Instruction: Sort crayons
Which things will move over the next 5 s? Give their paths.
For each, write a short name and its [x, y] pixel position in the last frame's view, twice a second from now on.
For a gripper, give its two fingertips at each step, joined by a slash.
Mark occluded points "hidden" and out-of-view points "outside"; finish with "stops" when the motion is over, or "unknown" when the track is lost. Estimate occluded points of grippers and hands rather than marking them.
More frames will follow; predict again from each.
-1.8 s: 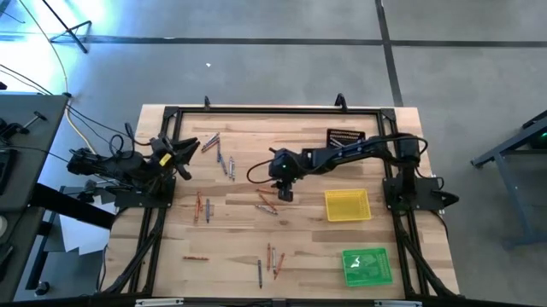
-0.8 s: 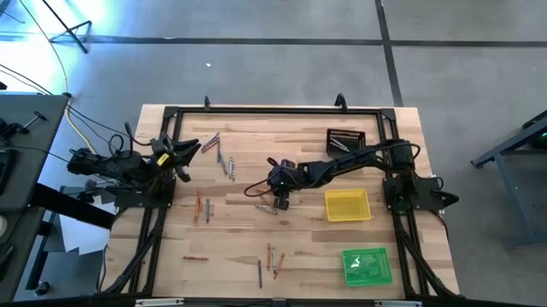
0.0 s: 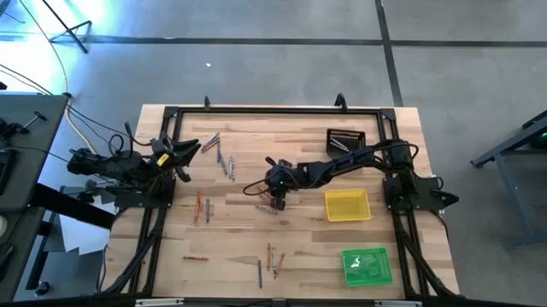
orange crayon: [267, 191] [267, 191] [268, 191] hidden hidden hidden hidden hidden hidden [345, 198] [345, 198]
robot's left gripper: [199, 140]/[200, 143] [199, 140]/[200, 143] [199, 140]/[200, 143] [199, 140]/[200, 143] [199, 140]/[201, 144] [199, 140]/[201, 143] [194, 134]/[196, 138] stops
robot's right gripper: [267, 190]/[268, 184] [264, 195]/[266, 190] [266, 197]/[267, 192] [268, 193]/[268, 192] [287, 179]/[287, 179] [328, 191]/[328, 191] [344, 205]/[344, 205] [345, 209]/[347, 207] [343, 215]/[346, 210] [281, 200]/[283, 195] [270, 192]/[271, 188]

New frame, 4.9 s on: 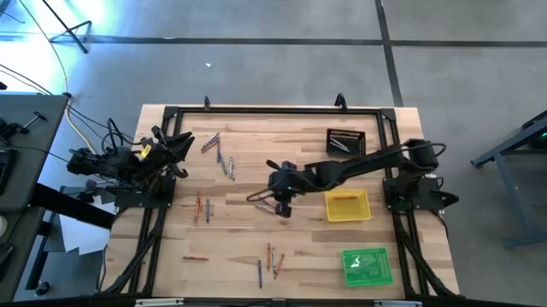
orange crayon: [268, 202] [268, 202] [268, 202] [268, 202] [268, 202] hidden hidden [277, 181] [281, 174] [283, 169] [286, 165]
robot's left gripper: [192, 133]/[194, 136] [192, 133]/[194, 136] [194, 135]/[196, 138] [202, 144]/[204, 148] [207, 146]/[209, 149] stops
robot's right gripper: [270, 194]/[270, 190] [266, 200]/[267, 196] [267, 213]/[268, 209] [267, 210]/[268, 206] [268, 216]/[269, 212] [267, 217]/[268, 212] [262, 218]/[262, 213] [269, 209]/[269, 205] [272, 208]/[272, 205] [273, 197]/[273, 197] [304, 165]/[304, 165]

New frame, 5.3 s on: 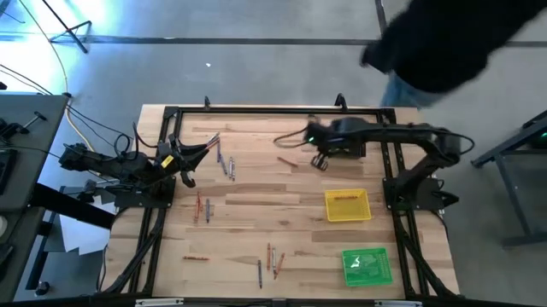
robot's right gripper: [323, 148]/[323, 148] [345, 143]/[345, 143] [345, 145]/[345, 145] [325, 144]/[325, 144] [301, 157]/[303, 154] [285, 158]/[287, 152] [288, 155]/[291, 150] [289, 160]/[292, 155] [290, 162]/[293, 157] [289, 164]/[291, 160] [294, 163]/[294, 162]

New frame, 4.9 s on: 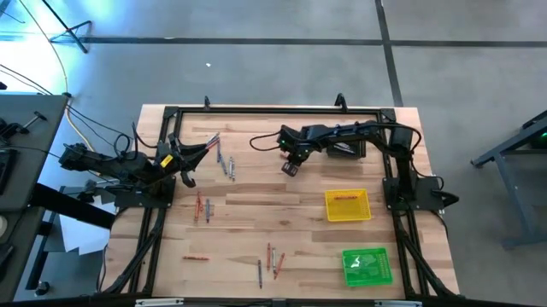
orange crayon: [290, 159] [297, 166] [320, 182] hidden hidden hidden hidden [344, 213] hidden hidden [340, 208]
robot's left gripper: [207, 145]/[209, 149] [208, 146]/[209, 150] [209, 146]/[211, 150] [207, 142]/[210, 145] [208, 143]/[210, 146] [209, 144]/[211, 147] [209, 144]/[211, 147] [209, 144]/[211, 147] [215, 156]/[215, 160] [221, 169]/[221, 173] [220, 180]/[219, 185]
robot's right gripper: [293, 162]/[293, 162] [301, 169]/[301, 169] [333, 186]/[333, 186] [345, 205]/[345, 205] [350, 205]/[350, 205] [346, 208]/[347, 208] [347, 215]/[351, 210] [329, 203]/[331, 199] [288, 217]/[289, 212] [293, 245]/[293, 240] [283, 243]/[285, 238]

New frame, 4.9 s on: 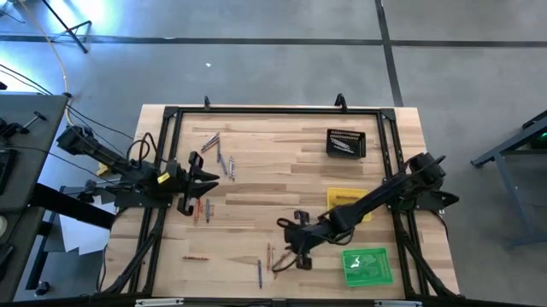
orange crayon: [279, 266] [279, 266] hidden hidden hidden hidden hidden [302, 270] [309, 270] [323, 271] [335, 272]
gray crayon: [274, 260] [274, 260] hidden hidden hidden hidden hidden hidden hidden [317, 281] [327, 283]
orange crayon: [268, 257] [268, 257] hidden hidden hidden hidden hidden [260, 271] [260, 271] [260, 271] hidden
robot's left gripper: [220, 178]/[219, 183] [220, 184]/[219, 189] [221, 193]/[219, 198] [216, 201]/[214, 206] [214, 201]/[213, 206] [214, 201]/[213, 206] [214, 201]/[213, 206] [214, 201]/[213, 206] [214, 201]/[213, 206] [214, 201]/[213, 206] [211, 197]/[210, 203]
robot's right gripper: [286, 247]/[286, 243] [277, 239]/[279, 236] [272, 247]/[275, 244] [269, 256]/[273, 252] [273, 255]/[276, 252] [274, 257]/[278, 253] [276, 253]/[276, 253] [274, 244]/[274, 244] [276, 229]/[276, 229] [276, 233]/[276, 233] [268, 244]/[268, 244]

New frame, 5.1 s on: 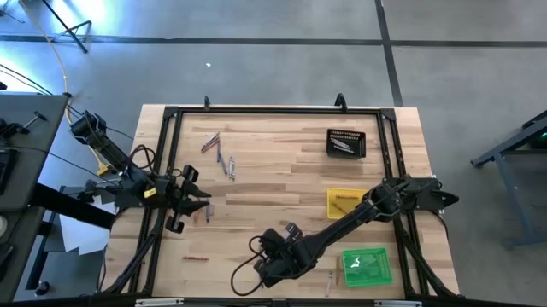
robot's left gripper: [211, 197]/[209, 202] [210, 196]/[208, 201] [210, 204]/[208, 209] stops
robot's right gripper: [268, 245]/[268, 245] [260, 256]/[262, 252] [259, 252]/[264, 248] [260, 257]/[265, 253] [261, 258]/[266, 255] [258, 258]/[264, 254] [266, 255]/[268, 253] [283, 246]/[284, 246] [288, 253]/[288, 252] stops

